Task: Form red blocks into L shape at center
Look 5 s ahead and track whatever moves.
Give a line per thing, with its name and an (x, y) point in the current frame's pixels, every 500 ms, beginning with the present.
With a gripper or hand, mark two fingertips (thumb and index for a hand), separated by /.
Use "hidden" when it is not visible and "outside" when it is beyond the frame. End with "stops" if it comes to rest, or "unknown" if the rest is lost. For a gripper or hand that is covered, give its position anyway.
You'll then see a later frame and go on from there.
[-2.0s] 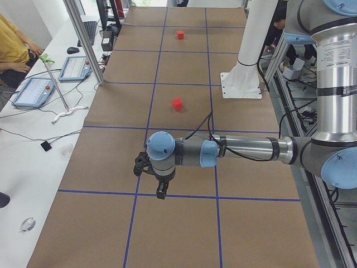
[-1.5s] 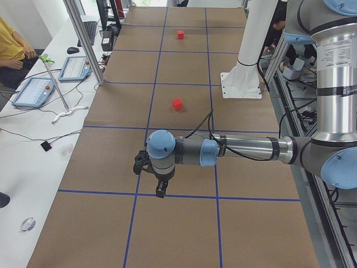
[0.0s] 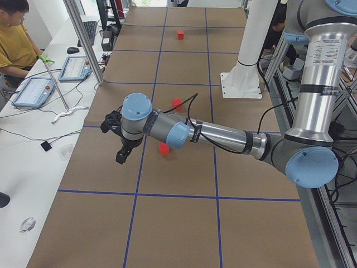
red block: (180, 35) (180, 35) (180, 35) (180, 35) (180, 35) (179, 36) (175, 38) (172, 45) (170, 56) (174, 65) (178, 75)
hand on the left: (30, 73)/(33, 75) (44, 53)/(48, 55) (57, 36)/(61, 36) (58, 37)/(62, 38) (58, 38)/(63, 40) (59, 39)/(64, 42) (61, 41)/(66, 43) (62, 41)/(67, 44) (62, 41)/(67, 44) (65, 42)/(71, 45) (69, 44)/(75, 47)
hand on the right: (40, 55)/(44, 57) (49, 44)/(53, 46) (56, 32)/(60, 35) (44, 22)/(46, 22) (33, 11)/(32, 9) (27, 6)/(24, 3) stops
robot's right gripper: (172, 3)/outside (170, 21)/(168, 18) (175, 30)/(174, 25) (179, 32)/(177, 27) (180, 35)/(178, 30) (181, 37)/(179, 32) (178, 39)/(176, 36) (168, 46)/(167, 42) (168, 60)/(168, 56) (175, 76)/(176, 72) (180, 83)/(181, 79)

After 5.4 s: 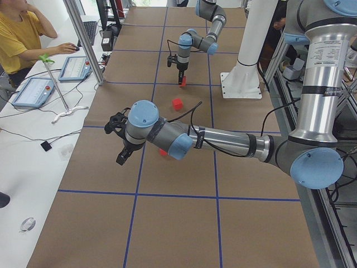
hand on the right: (27, 8)/(23, 5) (27, 8)/(23, 5) (27, 8)/(23, 5) (27, 8)/(23, 5) (26, 8)/(23, 5) (34, 12)/(32, 9) (52, 22)/(53, 20) (71, 31)/(75, 30) (76, 34)/(81, 34) (76, 35)/(81, 36) (76, 36)/(81, 37)
robot's left gripper: (123, 161)/(135, 145) (123, 161)/(135, 145) (123, 159)/(136, 143) (140, 134)/(147, 119) (160, 115)/(161, 102) (175, 107)/(174, 95) (180, 103)/(177, 93) (179, 108)/(176, 98) (179, 110)/(177, 101) (178, 109)/(177, 101) (178, 106)/(176, 99)
robot's right gripper: (180, 85)/(180, 80) (179, 86)/(180, 78) (170, 74)/(172, 67) (157, 50)/(157, 44) (156, 30)/(155, 24) (160, 19)/(158, 14) stops

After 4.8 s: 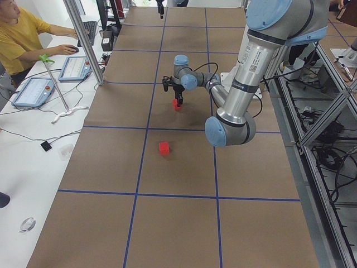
red block: (177, 104) (177, 104) (177, 104) (177, 104) (177, 104) (176, 100) (174, 92) (172, 84) (171, 78) (170, 75) (170, 75)
hand on the left: (71, 46)/(79, 49) (71, 46)/(79, 49) (70, 46)/(77, 49) (36, 24)/(36, 20) (17, 11)/(12, 4) (18, 11)/(13, 5) (17, 12)/(12, 6) (16, 12)/(11, 7) stops
robot's left gripper: (178, 107)/(177, 99) (177, 107)/(176, 99) (177, 108)/(175, 100) (177, 108)/(175, 100) (177, 107)/(176, 100) (177, 107)/(176, 101) (177, 101)/(176, 96) (172, 88)/(172, 82) (169, 79)/(170, 74) stops

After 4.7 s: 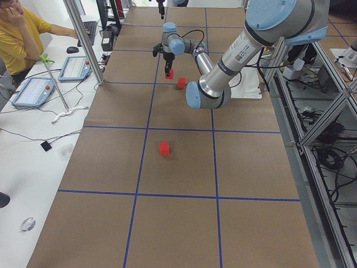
red block: (169, 74) (170, 75) (172, 77) (173, 79) (174, 80) stops
robot's left gripper: (168, 77)/(170, 72) (169, 77)/(170, 73) (170, 80)/(172, 76) (171, 81)/(172, 77) (172, 82)/(173, 77) (172, 82)/(174, 78) stops

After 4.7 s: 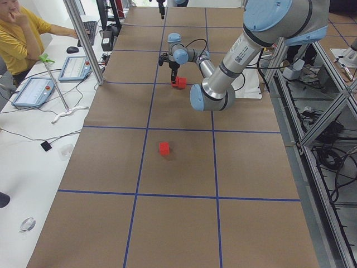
robot's left gripper: (174, 84)/(175, 79) (174, 84)/(175, 79) (174, 84)/(175, 79) (174, 84)/(175, 80) (174, 84)/(175, 80) (174, 84)/(175, 80) (174, 85)/(176, 77) (174, 77)/(176, 69) (173, 79)/(175, 70) (163, 104)/(167, 95) (159, 131)/(163, 120)

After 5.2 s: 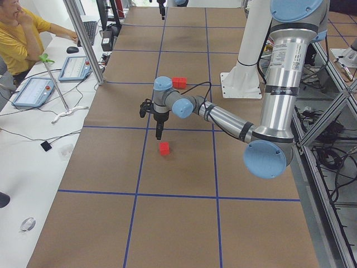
red block: (164, 148) (164, 148) (164, 148) (164, 148) (164, 148) (164, 148) (164, 147) (161, 133) (156, 108) (157, 96) (162, 93)
robot's left gripper: (159, 138)/(161, 127) (157, 148)/(158, 136) (158, 151)/(159, 138) (160, 152)/(160, 139) (161, 153)/(162, 140) (162, 153)/(163, 142) (163, 152)/(164, 143) (163, 144)/(164, 137) (153, 115)/(157, 109) (152, 95)/(158, 90) (160, 90)/(166, 86)

